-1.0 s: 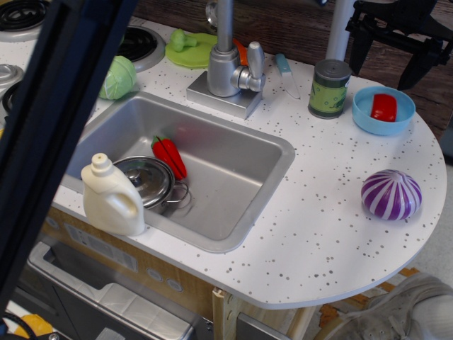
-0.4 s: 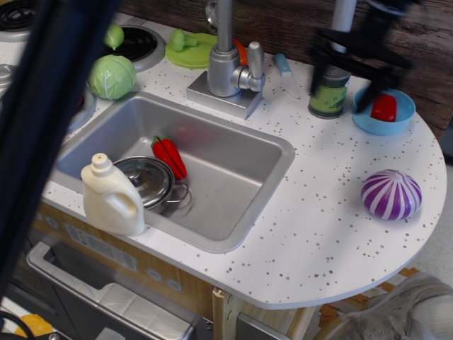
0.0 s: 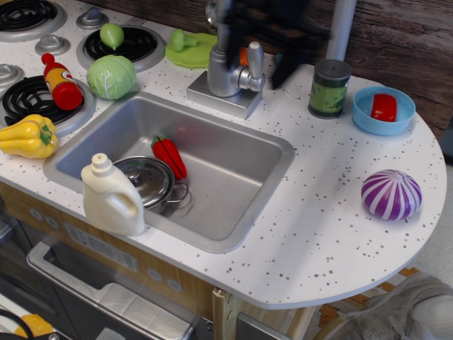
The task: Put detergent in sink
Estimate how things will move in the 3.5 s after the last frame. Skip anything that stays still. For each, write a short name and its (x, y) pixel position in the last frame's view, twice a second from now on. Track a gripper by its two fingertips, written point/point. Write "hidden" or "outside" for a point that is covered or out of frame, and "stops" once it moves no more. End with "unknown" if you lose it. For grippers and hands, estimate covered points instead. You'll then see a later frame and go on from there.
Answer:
cream detergent bottle: (112, 198) (112, 198) (112, 198) (112, 198) (113, 198) (157, 177) (180, 177) (203, 178)
black gripper: (229, 67)/(275, 88) (122, 75)/(169, 79) (101, 150)/(138, 123) (105, 185)/(138, 153) (105, 203)/(132, 174) (156, 175)/(179, 151) (182, 177)/(203, 154) (207, 180)/(227, 157)

